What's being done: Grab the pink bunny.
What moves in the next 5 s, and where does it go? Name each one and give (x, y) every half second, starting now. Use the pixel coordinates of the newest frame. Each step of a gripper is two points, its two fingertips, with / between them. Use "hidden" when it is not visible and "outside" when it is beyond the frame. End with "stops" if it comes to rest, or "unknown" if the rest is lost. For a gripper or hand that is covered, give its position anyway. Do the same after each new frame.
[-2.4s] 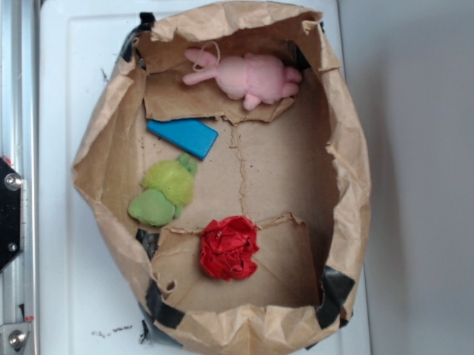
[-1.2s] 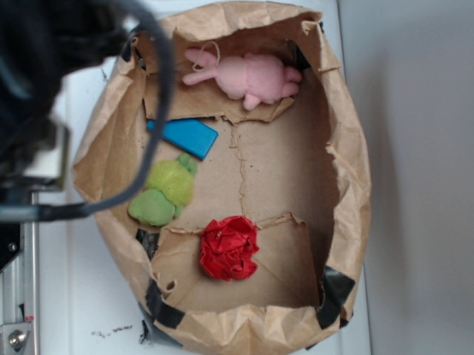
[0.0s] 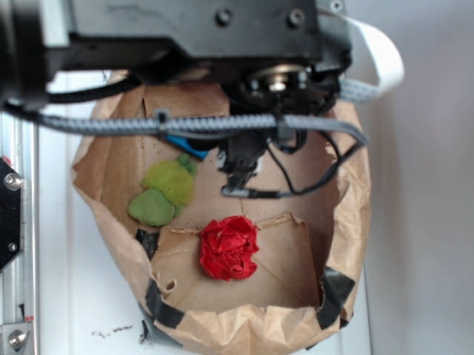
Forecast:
black robot gripper: (246, 72)/(238, 161) (246, 70)/(241, 159) (237, 70)/(232, 158) (220, 62)/(210, 157) (235, 52)/(227, 148) (249, 45)/(241, 140) (259, 41)/(248, 133) (259, 39)/(248, 130) (281, 41)/(257, 127) (294, 45)/(263, 129) (296, 46)/(264, 129)

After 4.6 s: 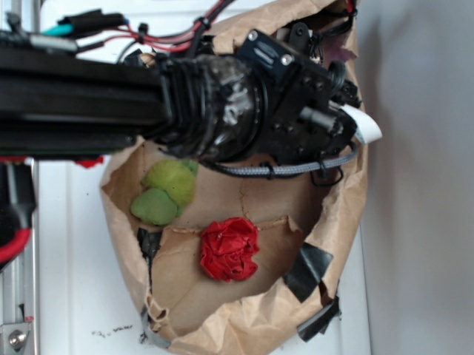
black robot gripper: (295, 46)/(263, 129) (295, 45)/(265, 129) (289, 38)/(267, 124) (280, 37)/(268, 126) (274, 35)/(270, 126) (252, 43)/(246, 136) (233, 43)/(222, 139) (245, 45)/(230, 139) (250, 48)/(234, 141) (255, 50)/(237, 139) (261, 67)/(246, 135)

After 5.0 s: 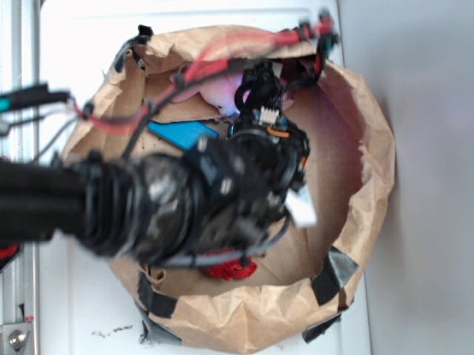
pink plush bunny: (233, 87) (233, 86) (233, 86) (233, 85) (233, 84) hidden hidden hidden (233, 86) (230, 86) (216, 87)
black robot gripper: (261, 67)/(246, 135) (274, 53)/(255, 124) (277, 47)/(257, 121) (277, 45)/(257, 121) (275, 50)/(253, 129) (260, 50)/(242, 137) (244, 50)/(231, 144) (251, 48)/(237, 137) (253, 52)/(241, 126) (247, 70)/(241, 102) (232, 72)/(225, 104)

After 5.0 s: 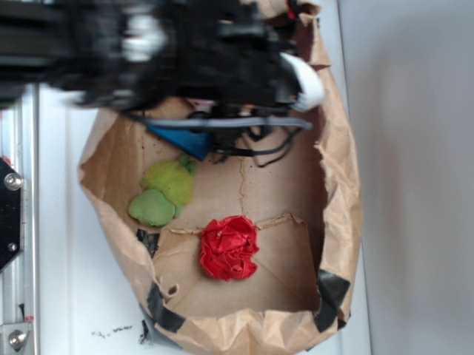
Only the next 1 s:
black robot gripper: (232, 72)/(225, 104) (212, 105)/(205, 140) (233, 107)/(228, 148)

